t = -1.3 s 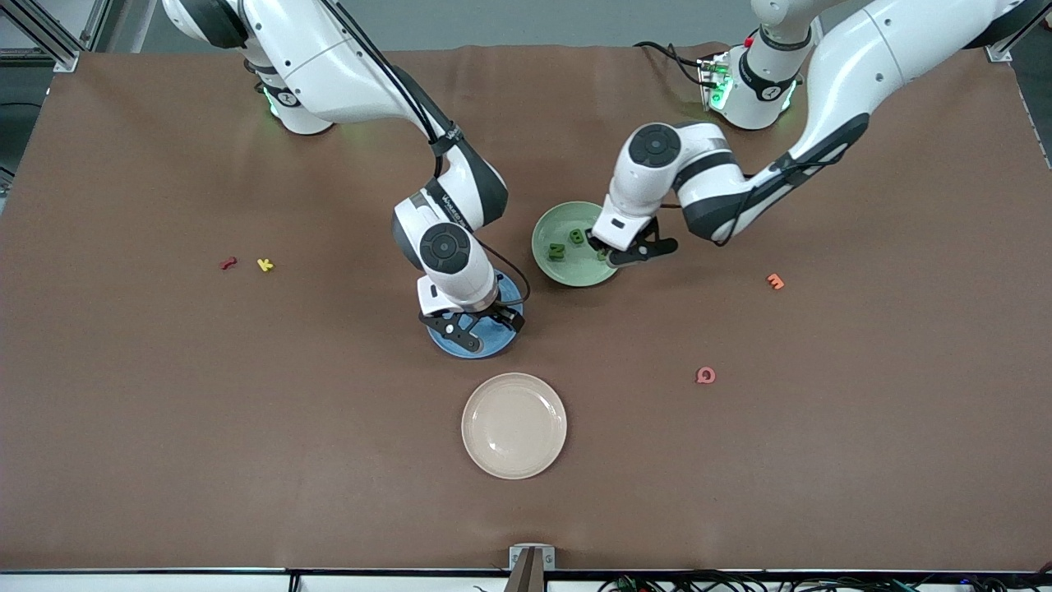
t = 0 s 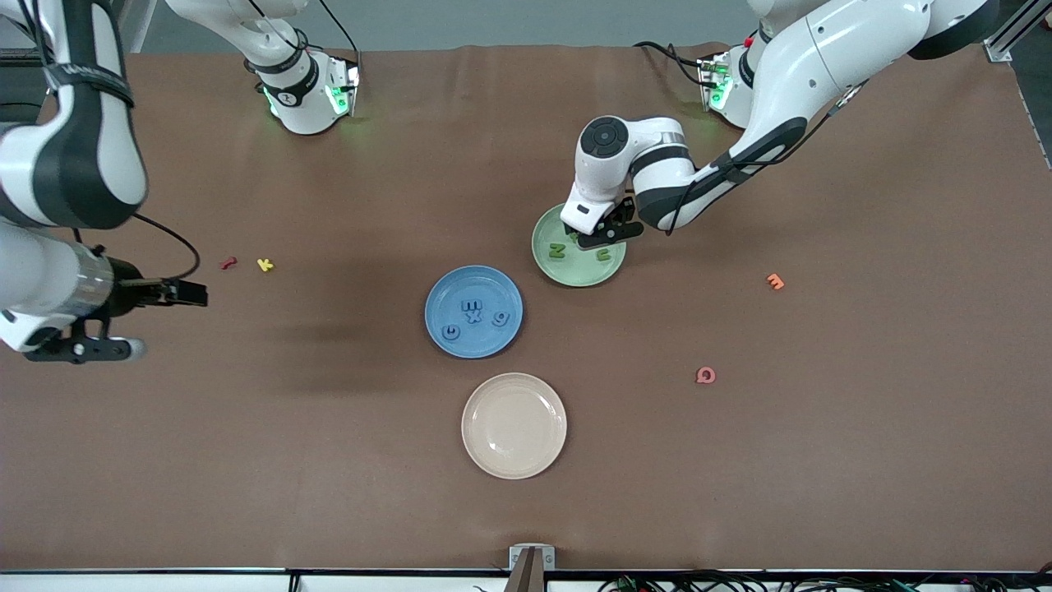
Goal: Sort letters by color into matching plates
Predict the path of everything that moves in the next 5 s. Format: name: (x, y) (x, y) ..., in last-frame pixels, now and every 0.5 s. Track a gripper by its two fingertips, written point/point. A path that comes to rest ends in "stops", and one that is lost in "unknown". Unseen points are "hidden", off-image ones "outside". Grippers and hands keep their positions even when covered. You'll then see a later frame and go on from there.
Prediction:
robot's left gripper: (580, 234)/(611, 227) (571, 253)/(611, 243) (604, 283)/(645, 272) (648, 292)/(691, 287) (713, 308)/(757, 308) (793, 303)/(841, 305) (858, 294)/(915, 294) (919, 255)/(985, 254) (931, 246)/(1000, 246) (927, 244)/(995, 244) (924, 242)/(992, 242)
robot's right gripper: (149, 302)/(206, 301) (77, 277)/(137, 279) (57, 272)/(119, 276) (66, 277)/(128, 280) (82, 270)/(145, 271) (65, 230)/(131, 230) (54, 190)/(122, 190) (35, 175)/(106, 176) stops

